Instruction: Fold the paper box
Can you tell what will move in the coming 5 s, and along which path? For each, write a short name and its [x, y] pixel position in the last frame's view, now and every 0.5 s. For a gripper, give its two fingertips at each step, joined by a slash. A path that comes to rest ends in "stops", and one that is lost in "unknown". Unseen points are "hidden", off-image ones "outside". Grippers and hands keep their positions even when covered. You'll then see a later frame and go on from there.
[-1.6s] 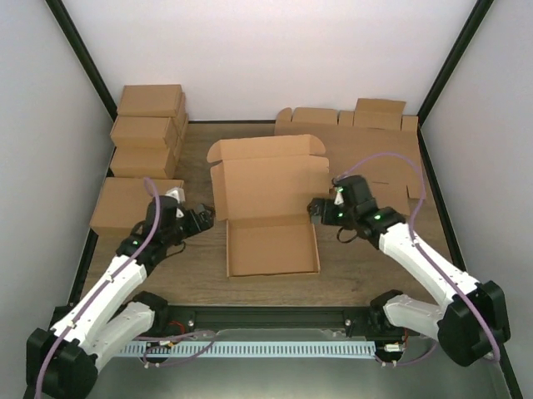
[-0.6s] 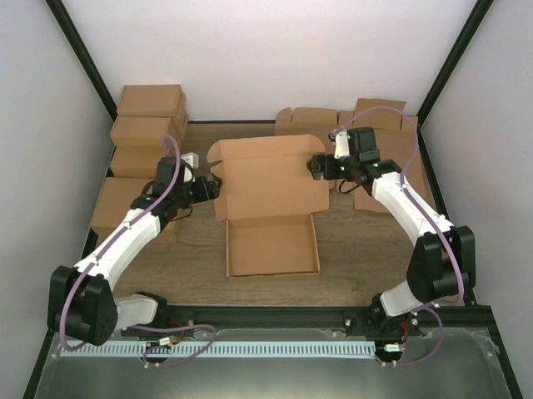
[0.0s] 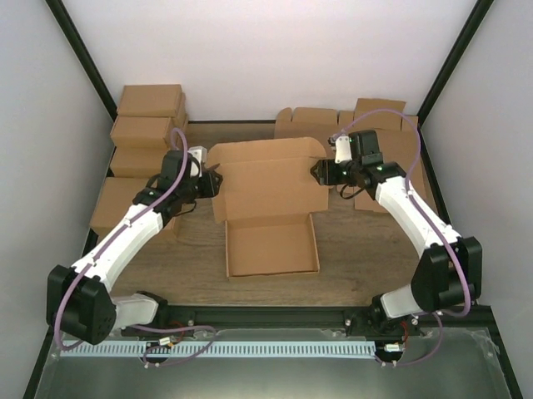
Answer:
brown cardboard box with flaps: [270, 205] [269, 205] [269, 204] [267, 204] [267, 207] [262, 213] [258, 191] [265, 195] [268, 200] [269, 204] [268, 208]
robot's left gripper: [211, 178]/[221, 177] [202, 177]/[218, 176] [203, 174]/[221, 172] [213, 172]/[219, 171] [218, 173]/[220, 173] [214, 179]/[215, 179] [212, 158]/[213, 158] [217, 168]/[218, 168] [221, 171]/[222, 171] stops
robot's right gripper: [311, 171]/[326, 170] [312, 173]/[333, 171] [305, 161]/[331, 158] [309, 158]/[318, 157] [305, 170]/[310, 169] [301, 179]/[305, 179] [302, 158]/[304, 158] [301, 164]/[308, 165] [302, 173]/[315, 173] [304, 182]/[319, 182] [312, 187]/[314, 187]

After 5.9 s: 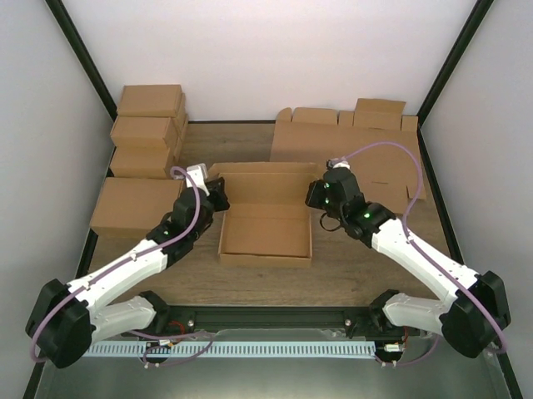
brown cardboard box with flaps: [266, 213] [265, 212] [266, 225] [261, 234] [261, 235] [263, 237] [264, 236] [265, 236] [266, 238] [267, 242] [268, 245]
robot's left gripper: [223, 180]/[224, 180] [222, 200]/[231, 199] [188, 186]/[220, 190] [242, 192]/[260, 208] [249, 205]/[257, 213] [254, 216]/[255, 216] [257, 217]/[258, 218] [258, 217]/[259, 217] [260, 218]/[260, 218] [264, 227]/[264, 228] [268, 238]/[269, 238]
robot's right gripper: [309, 186]/[310, 186] [310, 200]/[310, 200] [302, 203]/[302, 203] [295, 206]/[295, 206] [294, 206]/[295, 206] [292, 207]/[297, 204] [291, 211]/[311, 203] [298, 227]/[321, 224] [292, 238]/[312, 247] [289, 236]/[305, 245] [291, 232]/[305, 239]

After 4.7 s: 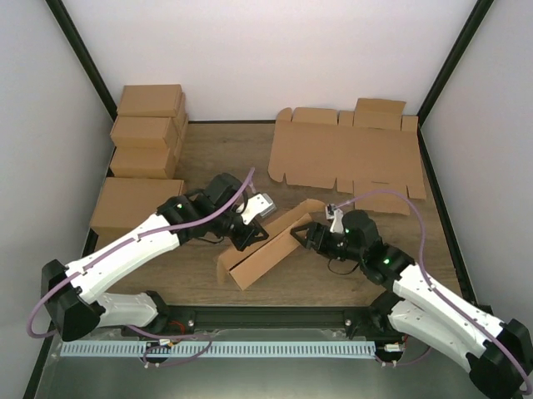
brown cardboard box with flaps: [268, 244] [272, 245] [281, 245] [284, 241] [274, 238] [270, 237] stops
robot's left gripper: [267, 236]/[267, 237] [270, 240]/[270, 241] [282, 236]/[284, 238] [282, 231]/[289, 234] [263, 219]/[284, 228] [256, 209]/[279, 220] [250, 202]/[275, 215] [238, 214]/[266, 225] [220, 263]/[238, 262] [233, 295]/[233, 295] [245, 292]/[245, 292]
robot's right gripper: [291, 231]/[304, 238] [291, 235]/[305, 241] [300, 227]/[315, 233] [297, 223]/[315, 232] [287, 223]/[307, 232] [274, 230]/[293, 234] [269, 228]/[286, 230] [279, 217]/[300, 214] [293, 195]/[311, 194] [289, 190]/[304, 187] [286, 189]/[298, 186]

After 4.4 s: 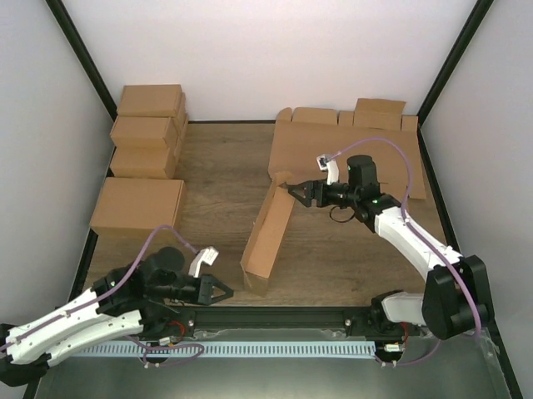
brown cardboard box with flaps: [269, 234] [269, 234] [269, 232] [268, 225] [275, 230] [280, 235] [282, 233] [284, 226] [284, 218] stops
robot's left gripper: [233, 294]/[233, 294] [244, 293]/[244, 293] [250, 281]/[251, 281] [242, 265]/[242, 265] [241, 263]/[242, 263] [242, 268]/[244, 268] [237, 260]/[240, 260] [238, 239]/[240, 239] [236, 221]/[240, 221] [220, 221]/[236, 222] [200, 215]/[218, 214]
robot's right gripper: [289, 190]/[305, 187] [286, 189]/[298, 186] [287, 196]/[297, 192] [295, 196]/[307, 190] [307, 206]/[321, 202] [316, 220]/[331, 220] [318, 223]/[332, 225] [320, 223]/[334, 225] [319, 222]/[333, 225] stops

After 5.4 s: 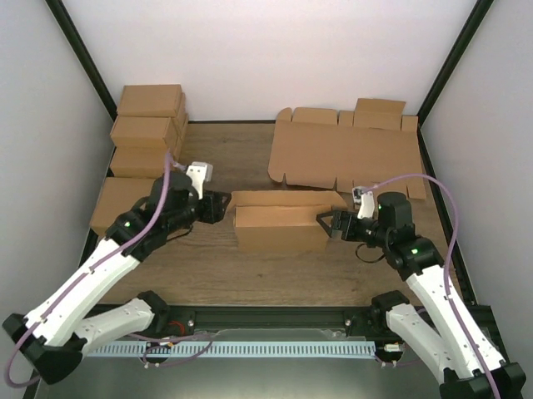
robot's left gripper: [212, 193]/[230, 196] [223, 195]/[236, 197] [224, 197]/[234, 199] [224, 198]/[233, 200] [227, 200]/[232, 201] [233, 203]/[233, 203] stops
robot's right gripper: [317, 217]/[337, 220] [321, 209]/[336, 205] [282, 232]/[291, 213] [268, 241]/[272, 220] [269, 229]/[273, 216] [265, 228]/[269, 218] [265, 228]/[268, 218] [264, 229]/[269, 217] [264, 230]/[276, 208] [299, 195]/[324, 182] [314, 209]/[339, 205]

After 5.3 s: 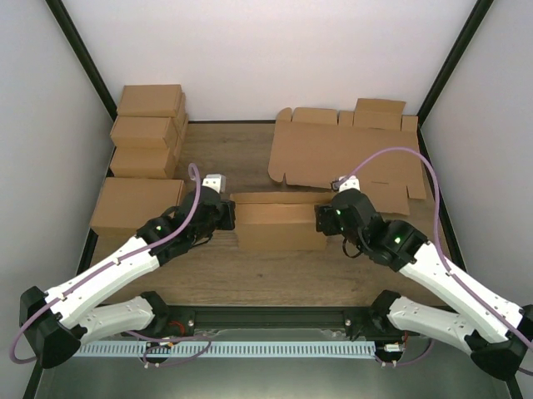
robot's right gripper: [316, 207]/[343, 204] [327, 197]/[352, 196] [324, 202]/[335, 201] [328, 204]/[331, 204] [332, 207]/[332, 207] [332, 206]/[332, 206] [332, 207]/[332, 207] [330, 209]/[331, 209] stops

